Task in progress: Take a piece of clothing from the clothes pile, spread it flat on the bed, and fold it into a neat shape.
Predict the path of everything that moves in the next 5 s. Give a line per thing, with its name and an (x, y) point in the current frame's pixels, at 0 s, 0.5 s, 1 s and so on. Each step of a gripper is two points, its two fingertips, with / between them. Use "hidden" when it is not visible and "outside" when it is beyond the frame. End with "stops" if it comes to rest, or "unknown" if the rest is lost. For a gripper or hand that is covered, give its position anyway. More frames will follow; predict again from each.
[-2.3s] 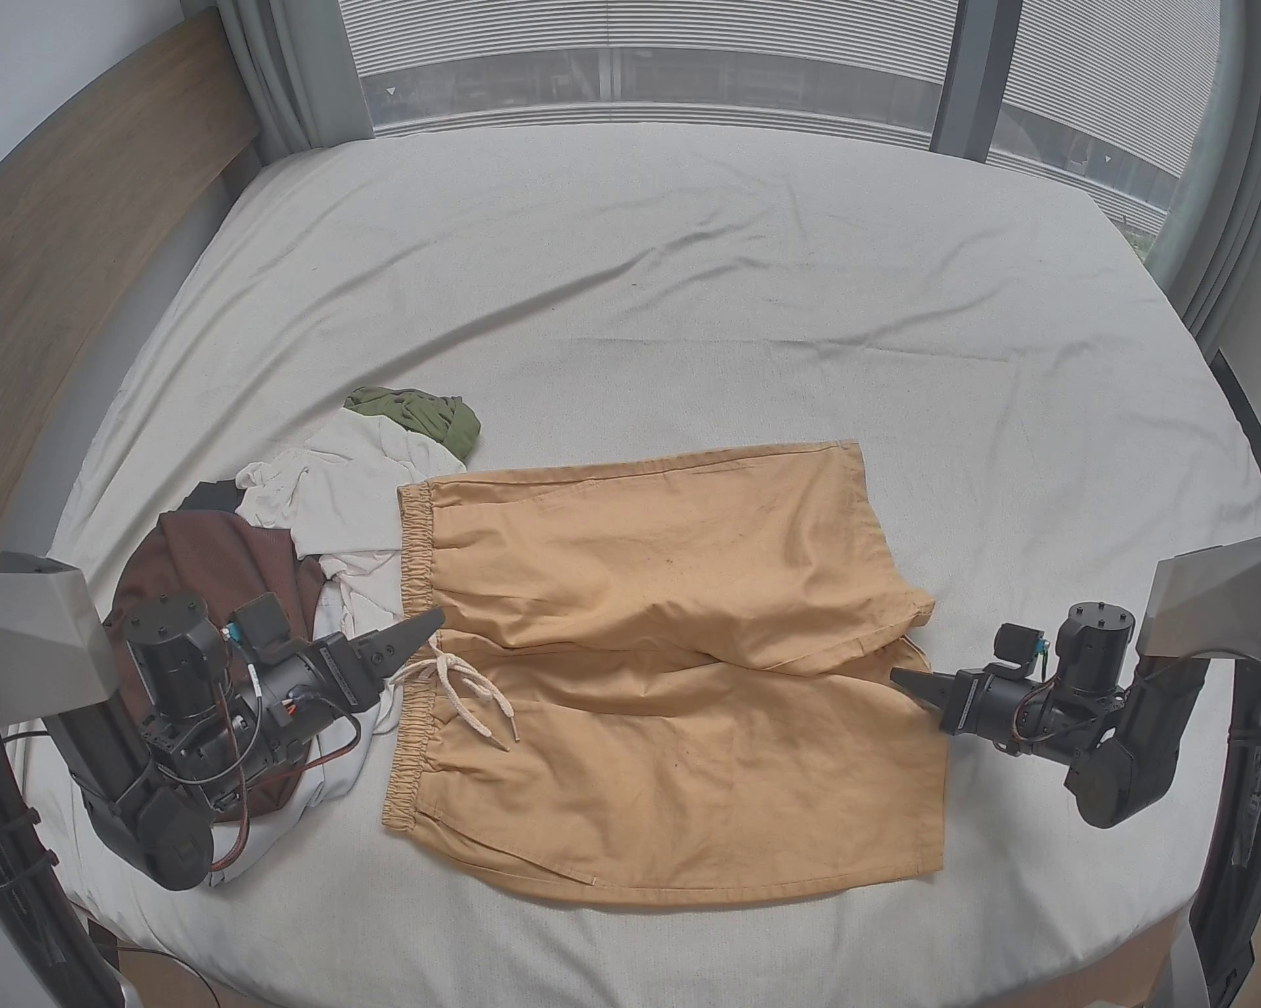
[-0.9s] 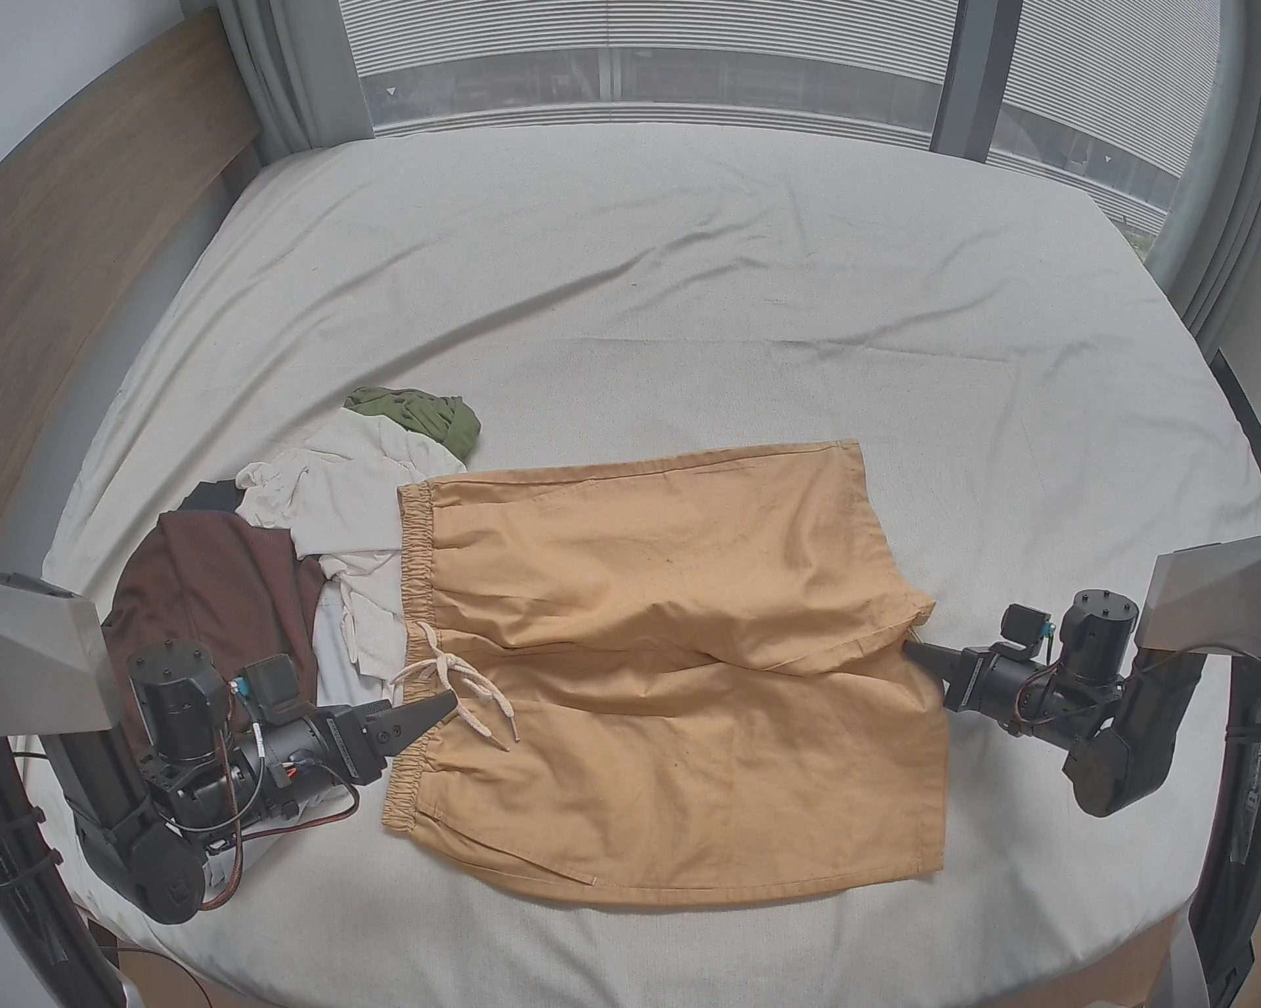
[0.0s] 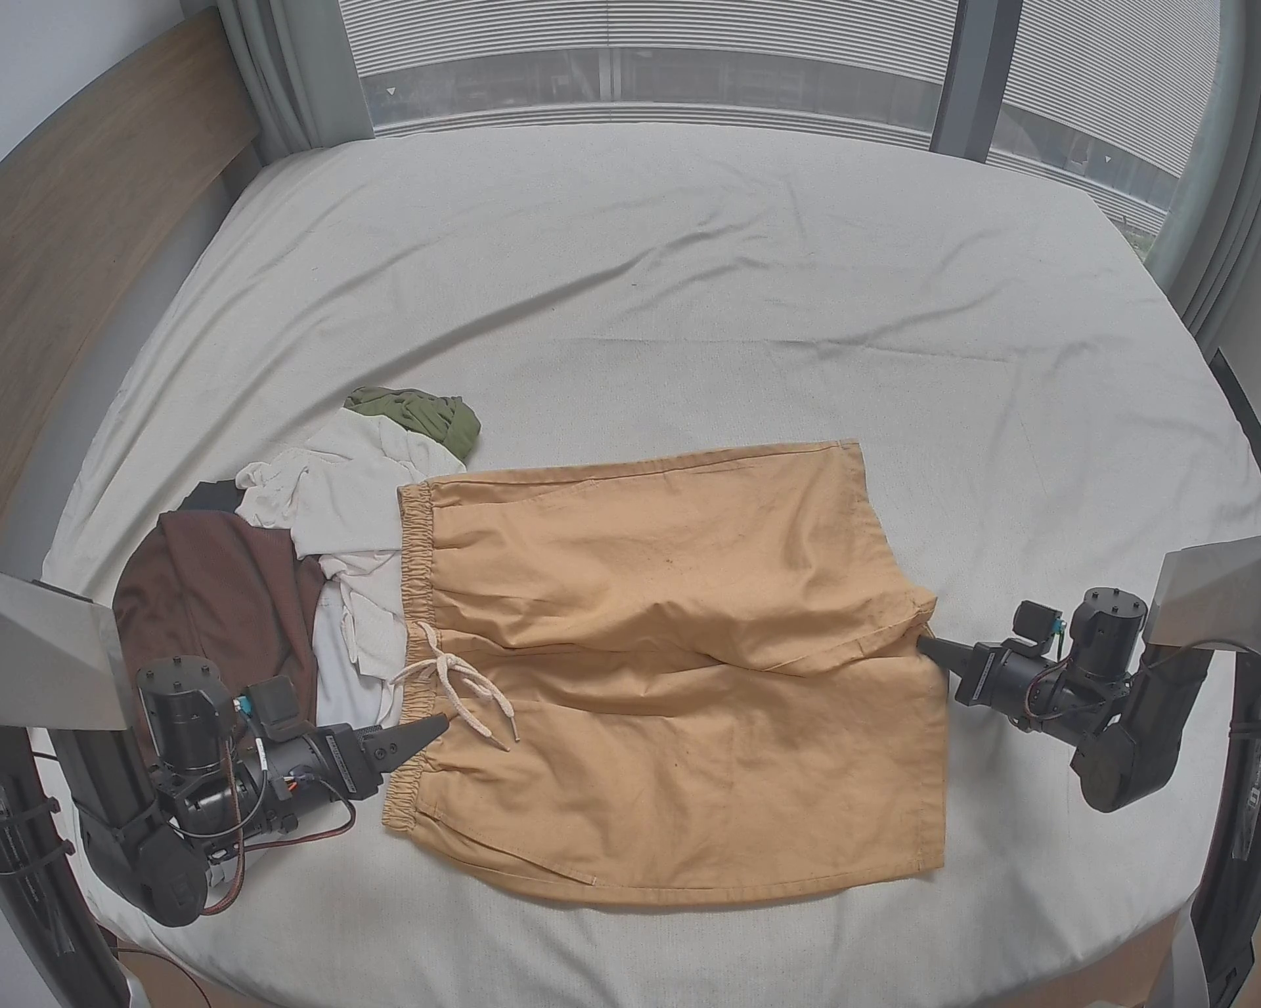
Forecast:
robot's left gripper: (381, 730)/(443, 722) (380, 741)/(442, 734) (379, 787)/(441, 779) (375, 820)/(437, 809) (386, 810)/(447, 798) (395, 809)/(436, 801) (410, 802)/(414, 802) (405, 804)/(409, 803) stops
robot's right gripper: (924, 636)/(927, 636) (911, 598)/(958, 602) (917, 558)/(965, 561) (915, 553)/(963, 555) (915, 553)/(963, 555) (916, 555)/(963, 557) (922, 601)/(971, 601) (928, 722)/(981, 709) (914, 815)/(970, 794) (887, 857)/(944, 832) (894, 856)/(914, 849)

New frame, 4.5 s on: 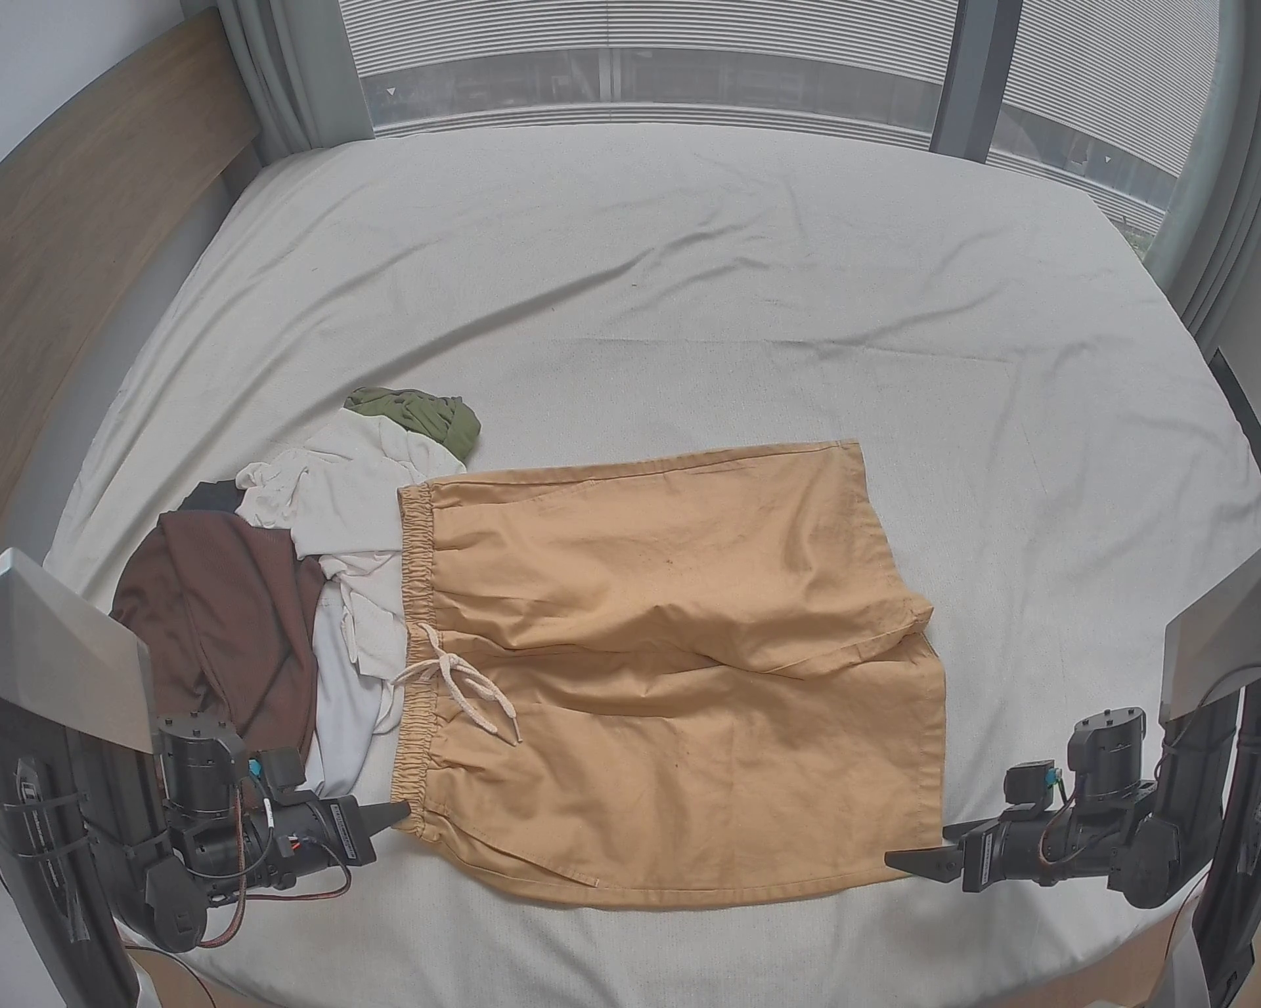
tan shorts: (670, 675) (670, 675) (671, 676) (672, 681) (672, 677) (672, 664) (671, 640) (669, 622) (666, 604) (671, 595) (675, 591)
robot's left gripper: (403, 808)/(407, 808) (403, 810)/(407, 810) (403, 812)/(407, 812) (399, 828)/(403, 828) (386, 820)/(390, 820) (379, 755)/(382, 755) (373, 679)/(376, 678) (369, 648)/(371, 647) (356, 615)/(358, 614) stops
robot's right gripper: (887, 857)/(944, 832) (894, 856)/(914, 849) (904, 853)/(907, 851) (906, 865)/(909, 864) (906, 852)/(909, 850) (919, 766)/(922, 764) (927, 697)/(929, 696) (942, 642)/(944, 641) (953, 608)/(954, 608) (969, 565)/(971, 565) (979, 528)/(980, 528)

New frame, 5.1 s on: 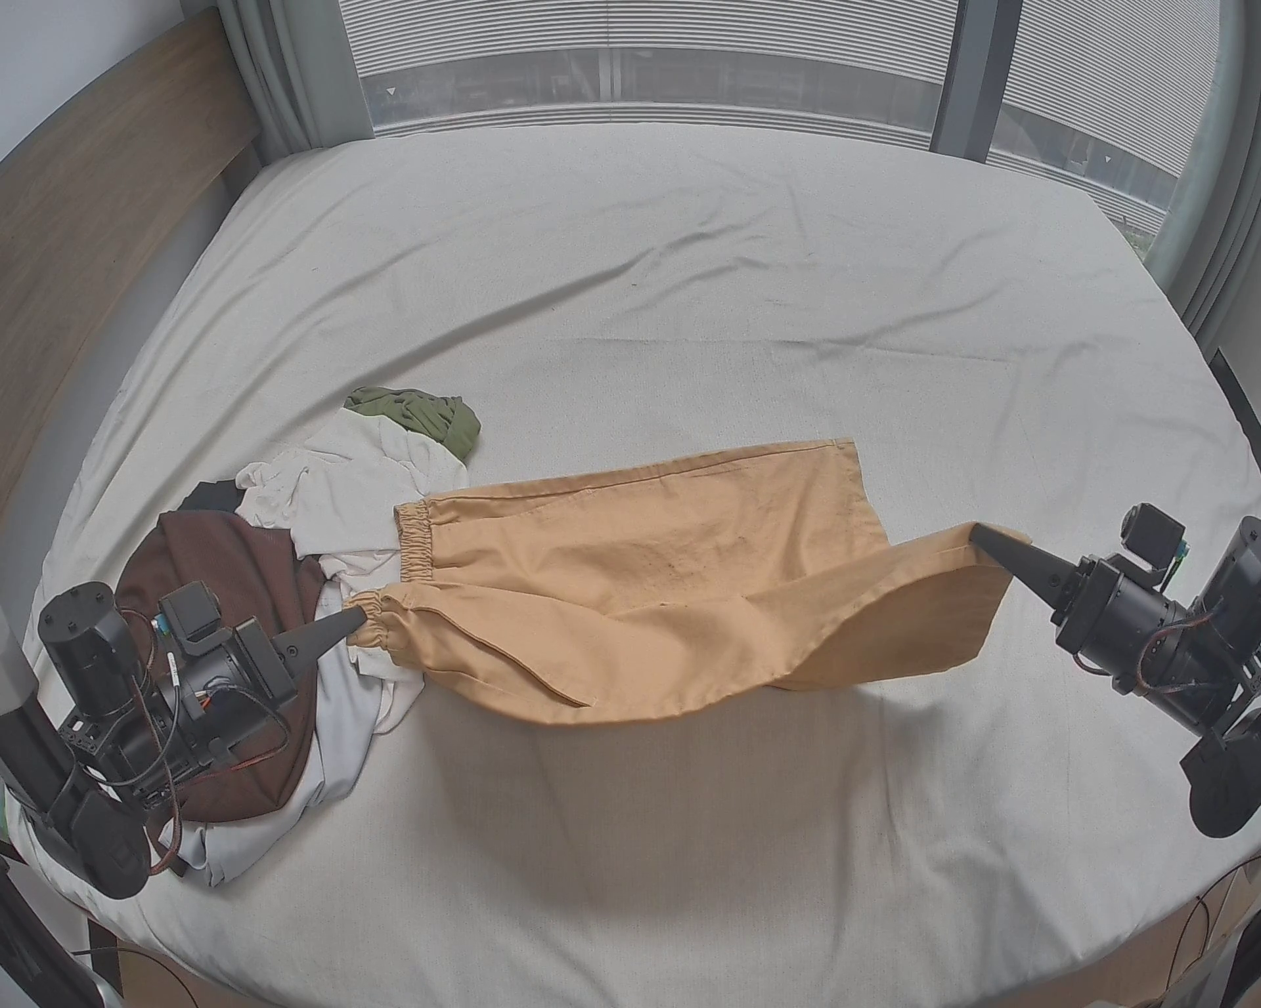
tan shorts: (676, 591) (679, 582) (682, 574) (683, 567) (683, 559) (681, 558) (674, 562) (662, 567) stops
robot's left gripper: (358, 615)/(360, 613) (357, 598)/(359, 596) (367, 575)/(370, 572) (373, 548)/(376, 545) (386, 530)/(389, 527) (394, 523)/(397, 519) (374, 535)/(412, 493) (334, 522)/(376, 469) (345, 565)/(400, 534) (350, 587)/(410, 563) (346, 590)/(408, 571)
robot's right gripper: (979, 525)/(980, 525) (943, 495)/(944, 496) (909, 451)/(911, 453) (897, 433)/(898, 434) (873, 413)/(876, 415) (865, 418)/(867, 420) (850, 396)/(875, 415) (864, 434)/(901, 463) (890, 553)/(927, 577) (880, 617)/(921, 642) (848, 659)/(892, 681)

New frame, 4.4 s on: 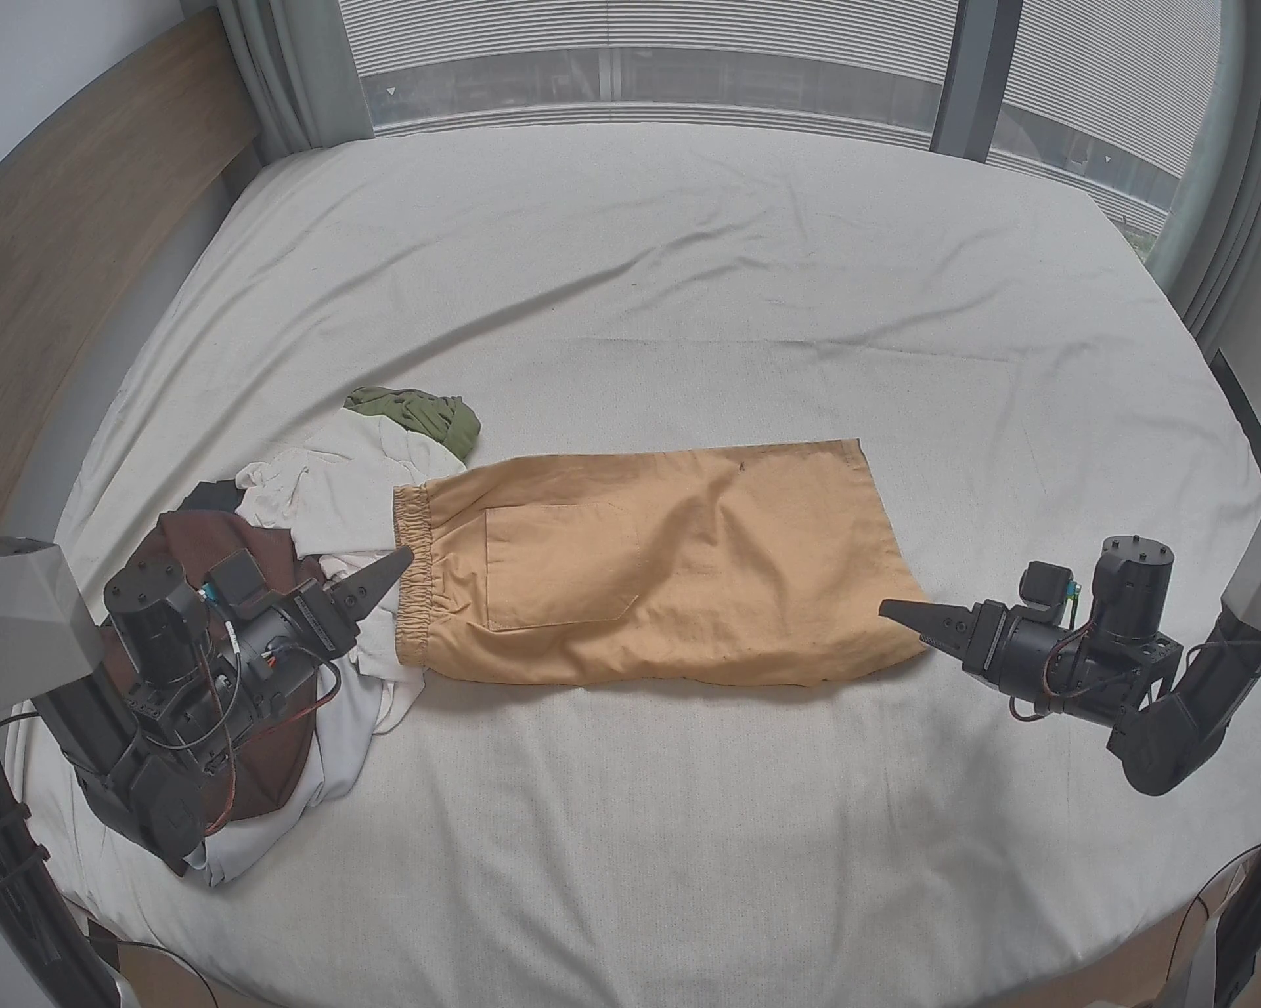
tan shorts: (662, 567) (662, 567) (662, 567) (662, 567) (662, 567) (663, 567) (665, 576) (676, 607) (708, 656) (730, 684) (736, 690)
robot's right gripper: (884, 608)/(924, 634) (853, 653)/(897, 675) (832, 650)/(877, 673) (797, 633)/(845, 657) (763, 616)/(817, 639) (762, 605)/(816, 628) (791, 638)/(795, 639) (806, 692)/(811, 692) (850, 757)/(855, 757) (880, 783)/(885, 783) (836, 852)/(908, 835)

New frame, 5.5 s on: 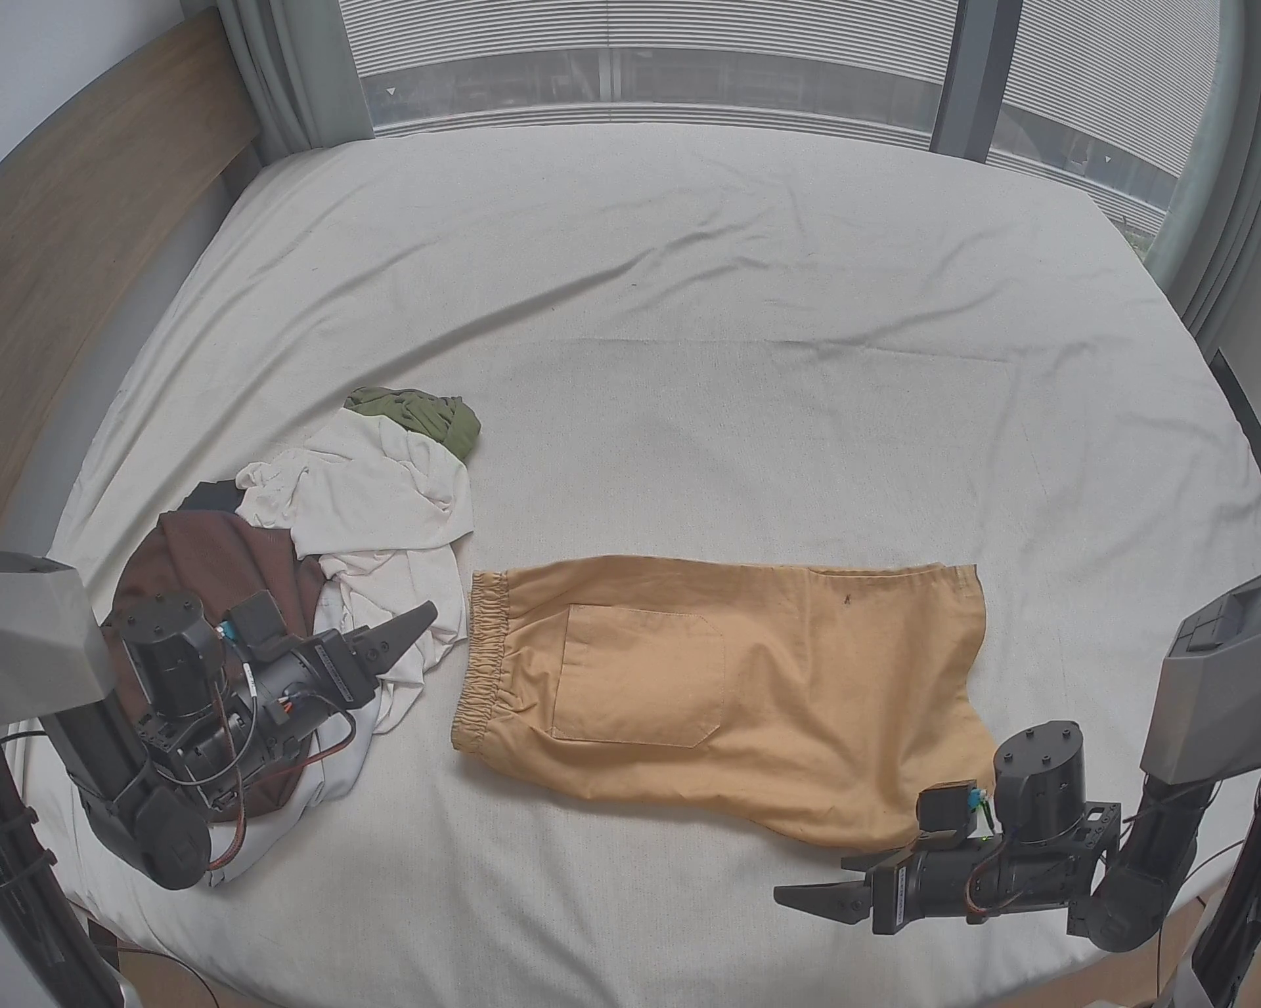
tan shorts: (737, 691) (737, 692) (737, 693) (737, 693) (737, 693) (737, 693) (730, 690) (722, 687) (713, 683) (677, 679) (658, 674)
robot's left gripper: (370, 633)/(432, 614) (398, 671)/(461, 651) (416, 691)/(479, 671) (443, 704)/(511, 685) (456, 719)/(524, 701) (479, 722)/(544, 697) (504, 700)/(562, 665) (518, 685)/(533, 675) (464, 652)/(475, 644) (417, 637)/(427, 628) (387, 641)/(397, 632)
robot's right gripper: (776, 892)/(841, 860) (756, 827)/(814, 790) (823, 674)/(869, 657) (857, 637)/(898, 625) (861, 631)/(901, 620) (861, 634)/(901, 622) (859, 638)/(899, 626) (857, 643)/(897, 629) (856, 652)/(897, 637) (854, 659)/(896, 645) (849, 666)/(891, 651)

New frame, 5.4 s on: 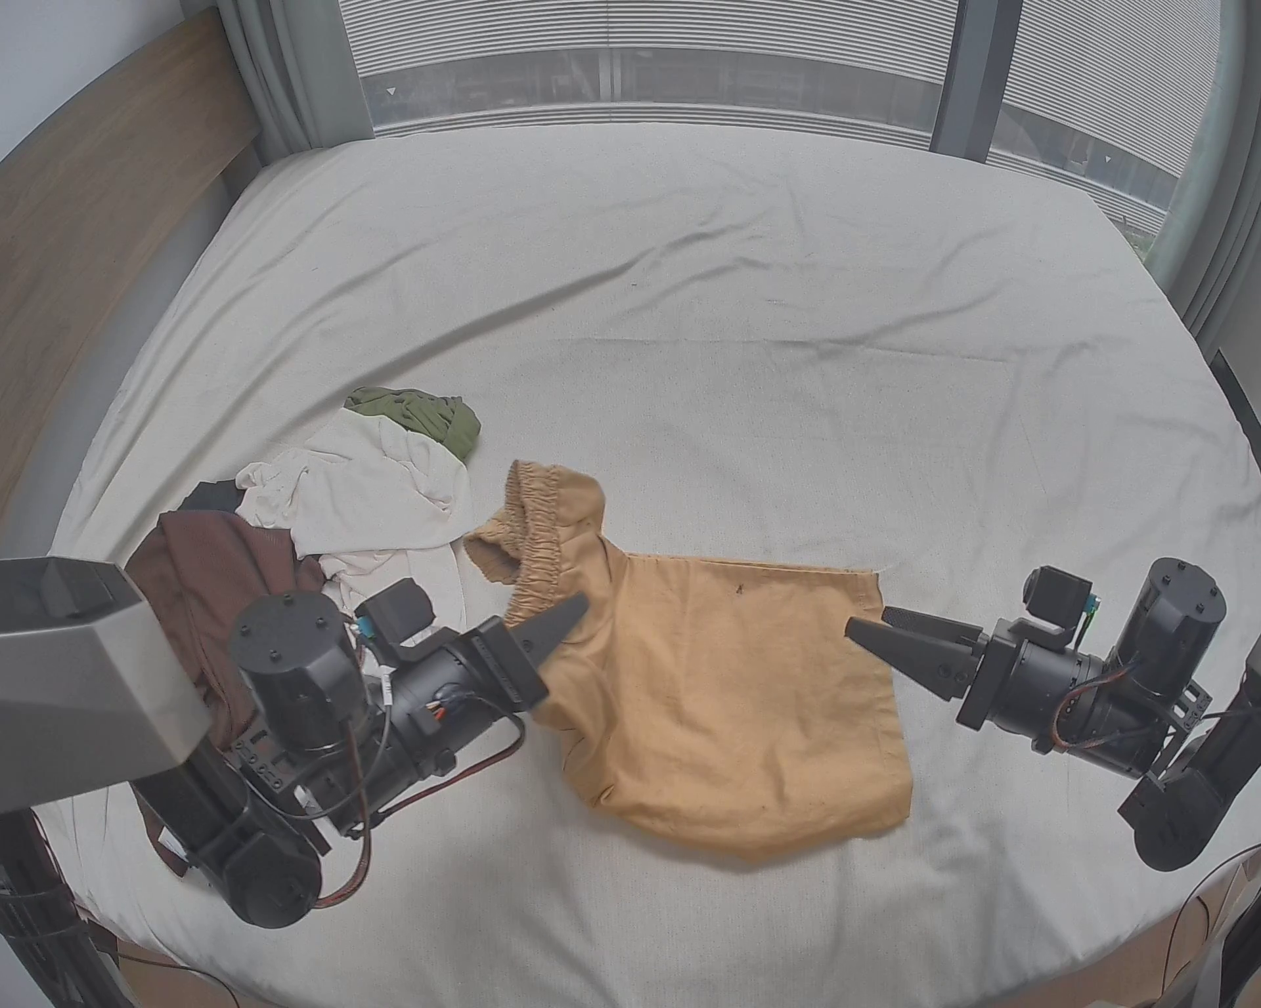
tan shorts: (696, 671) (737, 677) (752, 681) (763, 686) (766, 690) (771, 699) stops
robot's left gripper: (582, 603)/(596, 598) (694, 624)/(711, 619) (742, 633)/(760, 629) (801, 645)/(819, 642) (813, 660)/(831, 657) (781, 667)/(858, 657) (748, 665)/(846, 654) (618, 632)/(715, 622) (462, 599)/(540, 604) (396, 619)/(465, 637) (406, 691)/(481, 733)
robot's right gripper: (856, 613)/(891, 603) (884, 545)/(910, 545) (898, 530)/(922, 532) (907, 521)/(930, 524) (911, 518)/(933, 521) (913, 517)/(934, 520) (911, 522)/(933, 524) (905, 538)/(928, 539) (905, 576)/(930, 574) (911, 614)/(943, 608) (905, 739)/(955, 712)

